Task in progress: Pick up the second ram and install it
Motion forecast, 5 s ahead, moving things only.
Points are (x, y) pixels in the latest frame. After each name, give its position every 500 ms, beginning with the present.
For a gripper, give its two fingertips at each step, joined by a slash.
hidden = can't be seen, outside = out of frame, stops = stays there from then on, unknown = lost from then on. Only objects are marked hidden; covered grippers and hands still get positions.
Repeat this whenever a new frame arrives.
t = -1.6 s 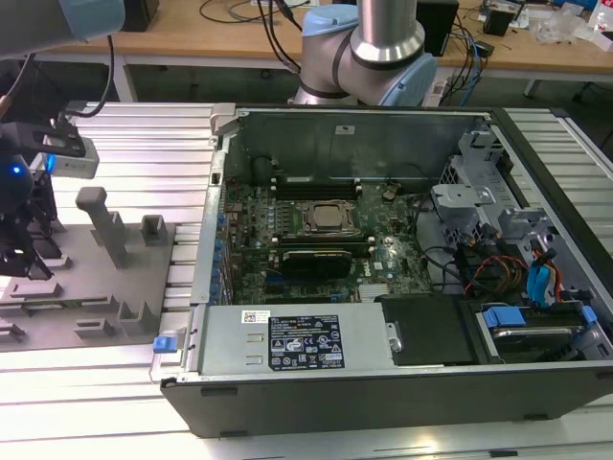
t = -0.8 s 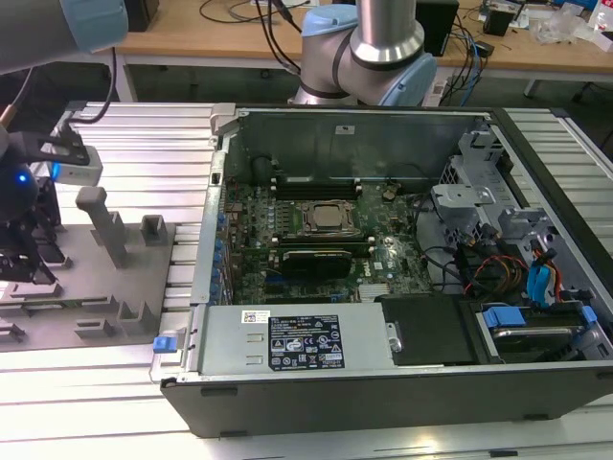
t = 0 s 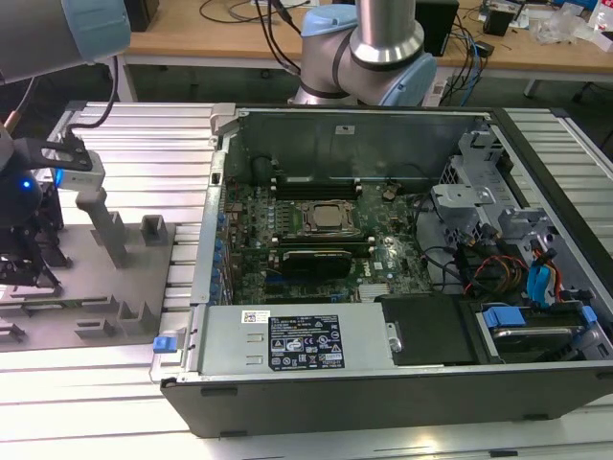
black two-finger gripper: (52, 287)/(61, 264) (53, 288)/(63, 266) (55, 290)/(64, 268) (56, 292)/(65, 270) (58, 294)/(66, 272) (59, 295)/(68, 273) (60, 297)/(69, 275) (62, 300)/(71, 278) (64, 302)/(73, 280) (64, 305)/(73, 283) (62, 307)/(70, 286)

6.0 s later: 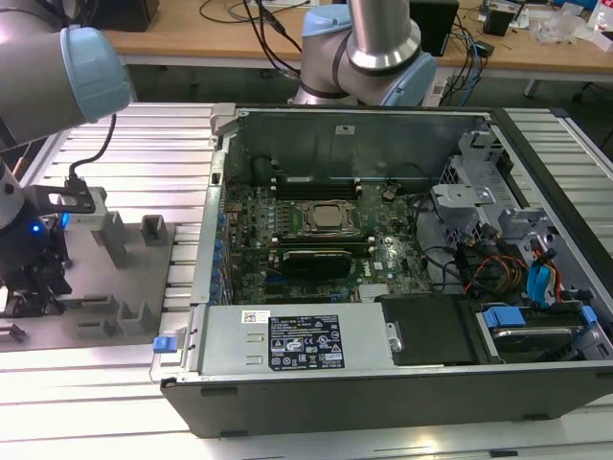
green RAM stick: (52, 306) (52, 306) (52, 306) (52, 306) (52, 306) (52, 306) (49, 302) (46, 297) (42, 292) (38, 287) (34, 282)
black two-finger gripper: (57, 312)/(65, 291) (55, 313)/(63, 292) (54, 312)/(62, 293) (55, 308)/(59, 299) (56, 306)/(57, 301) (56, 306)/(57, 301) (52, 302)/(55, 297) (48, 298)/(51, 293) (45, 293)/(47, 288) (41, 288)/(43, 284) (37, 284)/(40, 279)

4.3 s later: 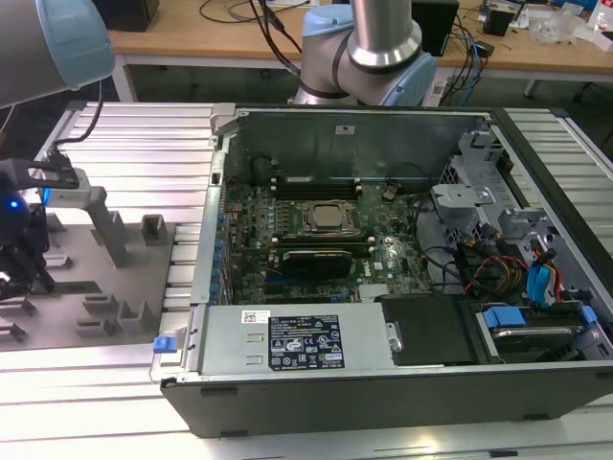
green RAM stick: (40, 289) (36, 284) (32, 279) (27, 273) (22, 269) (19, 264) (15, 260) (11, 256) (7, 250) (3, 243) (0, 236)
black two-finger gripper: (42, 290)/(45, 286) (38, 286)/(41, 281) (35, 281)/(37, 276) (29, 275)/(32, 271) (24, 270)/(27, 266) (20, 266)/(23, 261) (16, 262)/(19, 257) (12, 258)/(15, 253) (8, 252)/(10, 247) (3, 245)/(5, 241) (0, 241)/(2, 237)

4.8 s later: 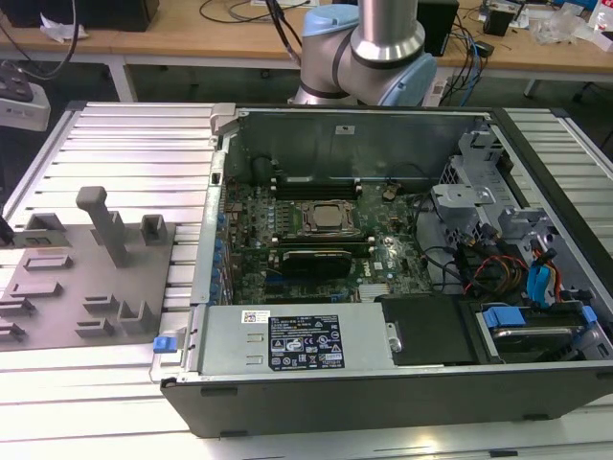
green RAM stick: (0, 240) (0, 231) (0, 223) (0, 215) (0, 206) (0, 196) (0, 187) (0, 178) (0, 169) (0, 160) (0, 151)

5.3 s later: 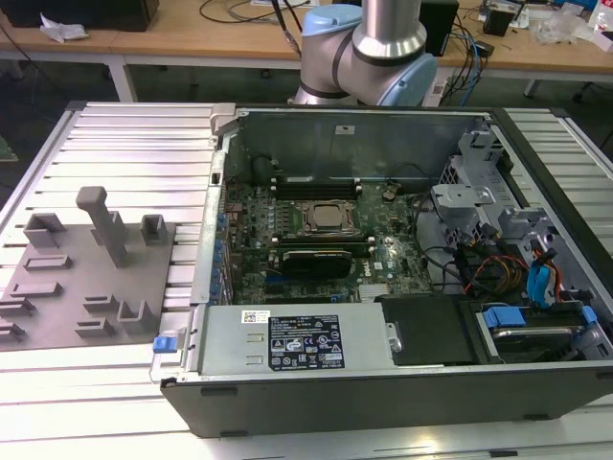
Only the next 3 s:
green RAM stick: (0, 149) (0, 144) (12, 139) (33, 135) (58, 133) (83, 130) (109, 128)
black two-finger gripper: outside outside outside (30, 137)/(34, 131) (56, 135)/(60, 129) (83, 133)/(86, 127) (110, 131)/(113, 125)

